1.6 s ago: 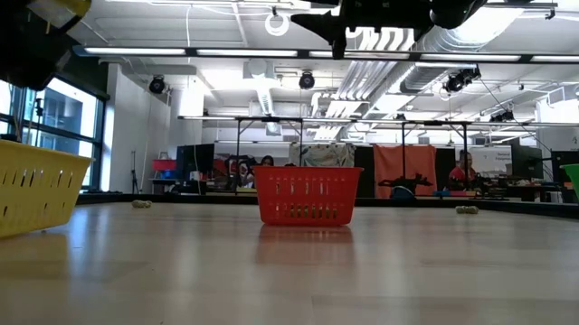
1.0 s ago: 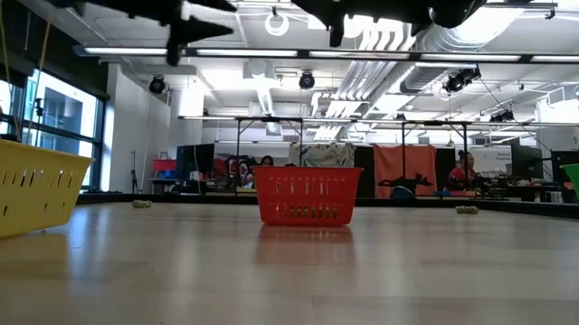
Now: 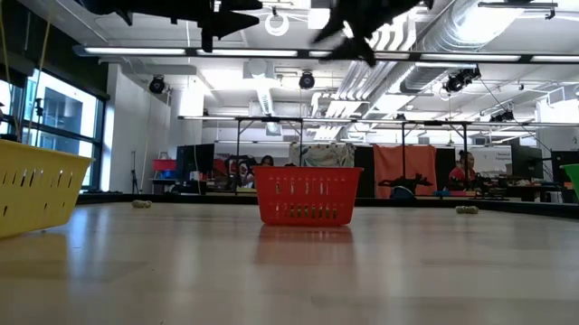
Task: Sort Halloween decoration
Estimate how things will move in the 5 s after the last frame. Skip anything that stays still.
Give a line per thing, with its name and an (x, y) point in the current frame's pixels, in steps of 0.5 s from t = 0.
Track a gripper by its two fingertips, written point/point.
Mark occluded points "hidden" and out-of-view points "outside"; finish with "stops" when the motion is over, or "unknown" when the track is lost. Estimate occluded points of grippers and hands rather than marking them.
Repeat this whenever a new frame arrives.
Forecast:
small beige skull decoration: (460, 209) (460, 209) (460, 209) (459, 209) (457, 209) (456, 209) (455, 209) (423, 177) (384, 128) (355, 81) (327, 34)
robot's right gripper: (309, 45)/(318, 59) (416, 157)/(431, 157) (443, 192)/(463, 192) (442, 204)/(463, 206) (442, 212)/(463, 213) (449, 215)/(463, 215) (455, 215)/(458, 215) (434, 192)/(438, 193) (343, 82)/(344, 85) (325, 12)/(325, 16) (323, 32)/(324, 36)

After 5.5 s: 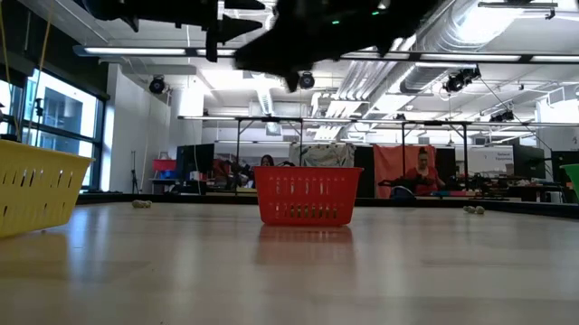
small beige skull decoration: (238, 60) (124, 96) (33, 125) hidden hidden hidden hidden hidden hidden hidden hidden
robot's left gripper: (263, 24)/(265, 8) (262, 8)/outside (262, 8)/outside (262, 8)/outside outside outside (256, 2)/outside (279, 0)/outside (283, 2)/outside (274, 42)/(277, 27) (172, 158)/(180, 156)
robot's right gripper: (238, 60)/(238, 64) (115, 93)/(116, 97) (34, 111)/(36, 116) (27, 100)/(44, 125) (169, 89)/(165, 107) (318, 109)/(308, 127) (385, 107)/(381, 125) outside/(340, 13) outside/(339, 1) outside/(339, 19) (339, 12)/(341, 32)

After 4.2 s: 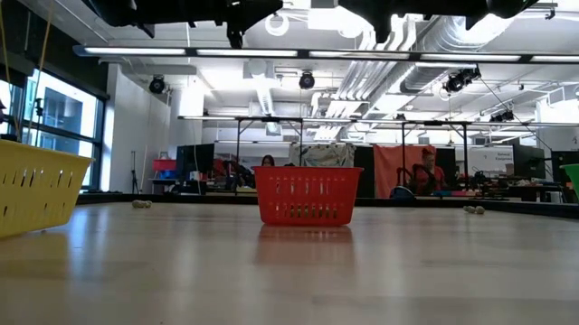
robot's left gripper: (283, 3)/outside (233, 99)/(240, 92) (159, 182)/(166, 181) (147, 205)/(149, 206) (147, 206)/(148, 206) (170, 182)/(170, 182) (254, 58)/(254, 57) (291, 4)/(291, 3) outside outside (19, 23)/(18, 21)
robot's right gripper: outside/(339, 2) (339, 6)/(340, 27) (339, 15)/(342, 35) (331, 31)/(336, 52) (330, 33)/(335, 54) (329, 32)/(334, 53) (329, 9)/(331, 32) outside/(329, 3) outside/(329, 2) outside/(329, 5) outside/(329, 14)

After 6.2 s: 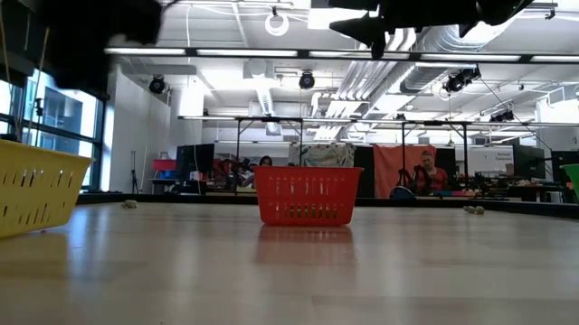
small beige skull decoration: (470, 209) (470, 209) (470, 209) (470, 209) (470, 209) (470, 209) (469, 209) (468, 209) (466, 209) (446, 188) (361, 94)
robot's left gripper: (97, 96)/(101, 70) (257, 25)/(260, 12) (298, 25)/(299, 12) (299, 22)/(299, 9) stops
robot's right gripper: (329, 5)/(329, 25) outside/(329, 9) outside/(329, 13) outside/(329, 16) (387, 130)/(403, 138) (461, 203)/(478, 203) (449, 197)/(462, 196) (462, 216)/(476, 214) (470, 216)/(474, 216) (453, 195)/(455, 195) (355, 103)/(356, 105)

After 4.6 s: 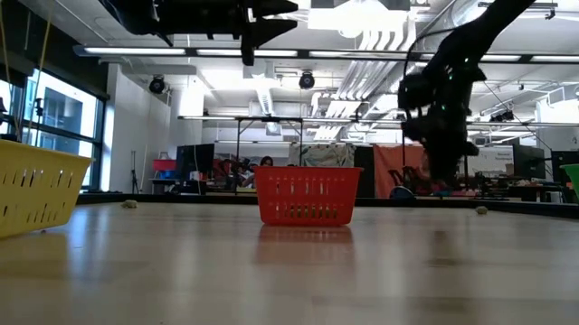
small beige skull decoration: (441, 183) (341, 72) (325, 39) (313, 13) hidden hidden hidden hidden hidden hidden hidden
robot's left gripper: (297, 22)/(298, 8) (295, 20)/(296, 6) (298, 10)/outside outside (303, 7)/(307, 9) (303, 4)/(307, 8) (302, 10)/(303, 11) (301, 12)/(303, 14) (299, 7)/(300, 8) (291, 2)/(292, 2) outside
robot's right gripper: (438, 183)/(439, 184) (339, 77)/(340, 80) (314, 5)/(314, 9) (308, 10)/(308, 14) outside/(296, 2) (289, 7)/(289, 12) (289, 5)/(289, 10) (289, 3)/(289, 21) (297, 1)/(298, 25) outside/(301, 20) (305, 7)/(306, 28)

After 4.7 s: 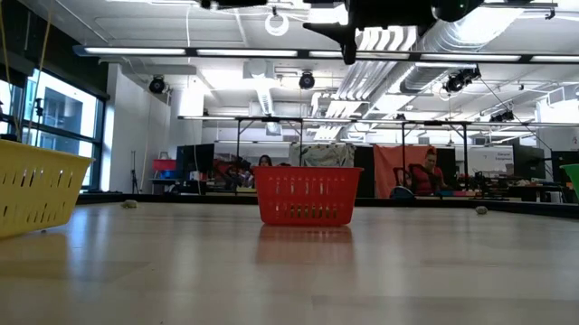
robot's left gripper: (267, 1)/(268, 1) outside outside outside outside (170, 70)/(166, 46) (265, 5)/outside (278, 5)/outside (276, 11)/outside (274, 14)/outside (274, 16)/outside
robot's right gripper: (304, 2)/(304, 25) (306, 9)/(307, 29) (309, 22)/(311, 40) (310, 28)/(312, 46) (310, 33)/(313, 51) (310, 22)/(311, 42) outside/(306, 6) outside (362, 97)/(372, 107) (460, 182)/(481, 182) (472, 201)/(495, 201)

